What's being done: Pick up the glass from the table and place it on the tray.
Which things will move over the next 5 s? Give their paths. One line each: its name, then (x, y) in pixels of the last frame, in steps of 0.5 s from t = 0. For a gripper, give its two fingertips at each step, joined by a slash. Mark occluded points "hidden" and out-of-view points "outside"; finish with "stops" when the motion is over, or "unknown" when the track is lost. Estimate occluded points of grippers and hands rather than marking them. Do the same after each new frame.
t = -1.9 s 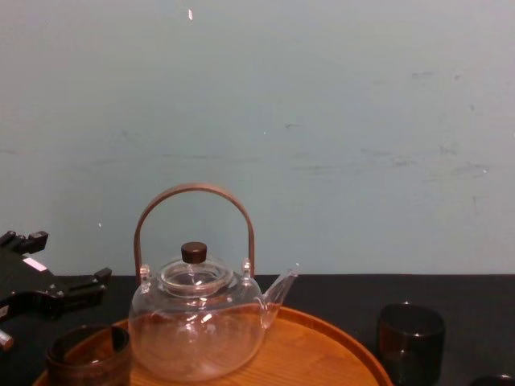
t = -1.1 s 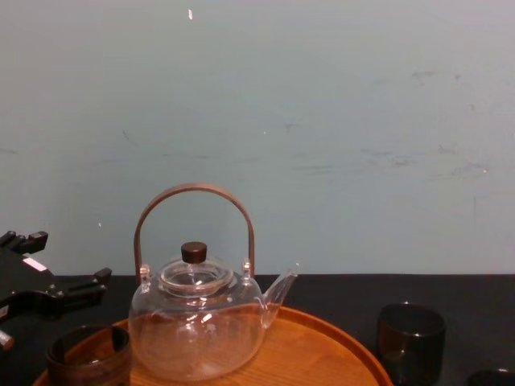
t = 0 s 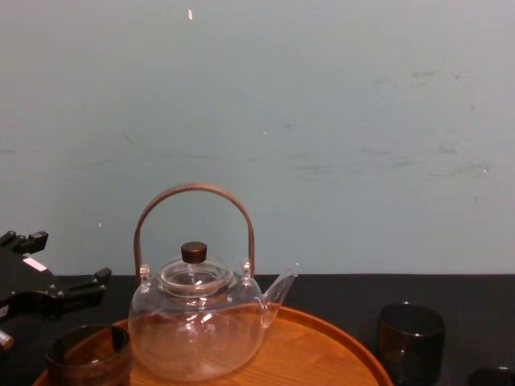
dark tinted glass: (493, 379) (492, 374) (470, 354) (426, 348) (378, 356) (330, 364) (310, 367) (299, 367) (295, 371) (294, 376) (293, 380)
right gripper: outside outside (428, 351)/(463, 307) (402, 359)/(433, 315) (359, 371)/(383, 329) (316, 384)/(333, 343) (297, 384)/(313, 349) (288, 384)/(304, 350) (283, 384)/(299, 360) (284, 384)/(299, 373) (285, 384)/(300, 381)

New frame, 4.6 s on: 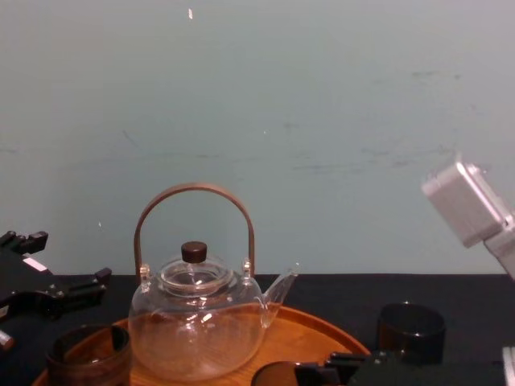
dark tinted glass: (294, 377) (292, 381) (289, 383) stops
right gripper: (284, 384)/(299, 376) (285, 384)/(301, 382) (286, 384)/(302, 382) (291, 384)/(310, 378) (320, 384)/(344, 369) (405, 384)/(428, 326) (468, 357)/(502, 316) (489, 351)/(513, 312) (463, 343)/(503, 312) (440, 337)/(488, 310) (421, 334)/(470, 308)

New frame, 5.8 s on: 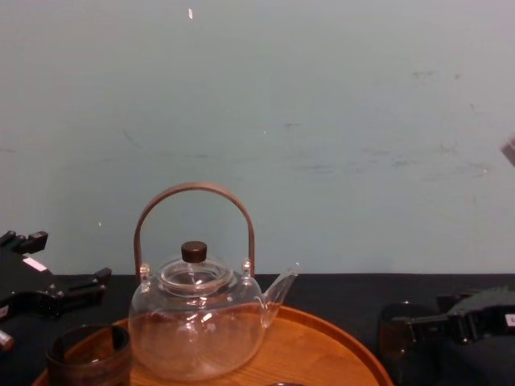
dark tinted glass: (410, 344) (410, 344) (411, 344) (411, 343) (412, 331) (395, 306) (351, 288) (322, 305) (313, 335) (313, 346) (313, 351)
right gripper: (391, 330)/(441, 304) (384, 332)/(433, 306) (383, 332)/(430, 307) (383, 331)/(429, 308) (385, 318)/(431, 295) (372, 292)/(416, 269) (331, 275)/(373, 250) (301, 292)/(344, 266) (293, 325)/(334, 296) (292, 337)/(333, 307) (293, 343)/(333, 312)

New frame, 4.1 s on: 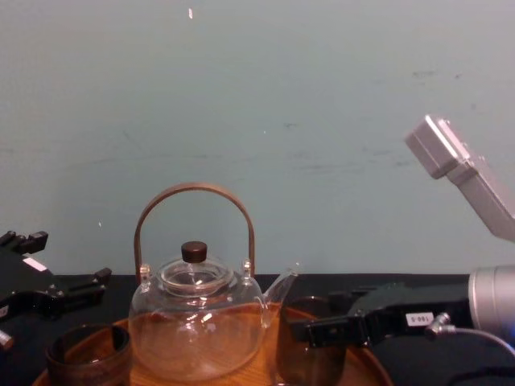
dark tinted glass: (311, 342) (313, 347) (313, 352) stops
right gripper: (292, 331)/(332, 302) (293, 338)/(333, 308) (293, 343)/(334, 311) (296, 343)/(338, 310) (329, 335)/(370, 303) (396, 314)/(439, 287) (456, 284)/(503, 262) (454, 278)/(506, 259) (451, 273)/(508, 257) stops

